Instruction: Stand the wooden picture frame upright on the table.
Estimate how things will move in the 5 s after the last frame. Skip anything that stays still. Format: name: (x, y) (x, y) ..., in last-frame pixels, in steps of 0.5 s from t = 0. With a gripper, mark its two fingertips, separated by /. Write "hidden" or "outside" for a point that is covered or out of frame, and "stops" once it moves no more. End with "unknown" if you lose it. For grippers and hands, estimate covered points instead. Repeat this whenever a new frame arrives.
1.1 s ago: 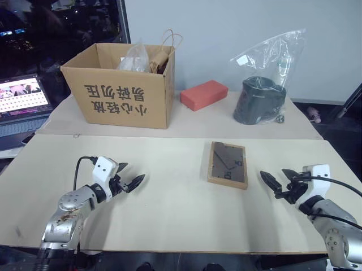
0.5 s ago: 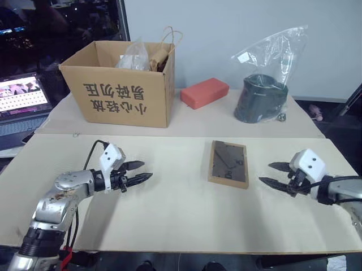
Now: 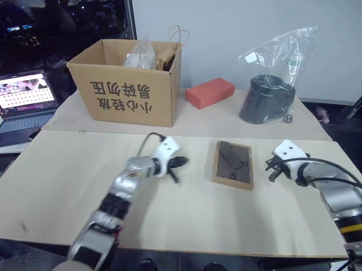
wooden picture frame: (233, 165) (236, 165) (196, 182) (167, 185) (169, 183) (172, 182) (170, 177) (178, 167) (184, 159) (187, 161) (191, 163)
left gripper: (187, 159)/(188, 160) (215, 159)/(217, 161) (155, 178)/(157, 180) (140, 182)/(141, 184) (139, 186)/(141, 187) (156, 190)/(159, 189) (163, 187)/(168, 183) (160, 176)/(162, 174) (162, 169)/(165, 166) (166, 170)/(168, 167) (171, 171)/(173, 169)
right gripper: (266, 162)/(268, 161) (249, 162)/(251, 160) (215, 180)/(217, 178) (189, 183)/(190, 181) (193, 183)/(195, 181) (193, 187)/(194, 186) (194, 185)/(195, 184) (212, 170)/(214, 169) (219, 152)/(223, 148) (204, 156)/(212, 144) (190, 160)/(200, 145)

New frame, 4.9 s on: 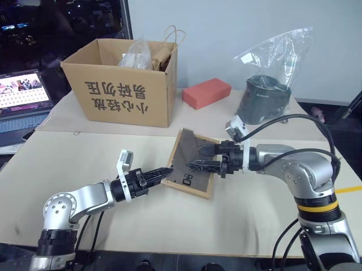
wooden picture frame: (191, 163) (190, 161) (189, 158) (192, 159) (191, 159) (195, 142) (211, 117) (213, 134) (206, 145) (206, 149) (207, 149)
left gripper: (171, 172)/(173, 169) (168, 169)/(171, 166) (167, 166)/(170, 163) (169, 167)/(172, 164) (166, 174)/(172, 167) (140, 168)/(145, 162) (141, 167)/(144, 166) (143, 169)/(145, 168) (140, 165)/(144, 165) (134, 162)/(144, 168) (131, 164)/(145, 173)
right gripper: (186, 164)/(197, 149) (216, 139)/(217, 137) (232, 137)/(224, 163) (218, 143)/(215, 158) (212, 145)/(211, 155) (216, 137)/(215, 146) (213, 141)/(219, 136) (211, 155)/(215, 153) (204, 169)/(208, 166) (218, 183)/(227, 176) (238, 191)/(251, 180)

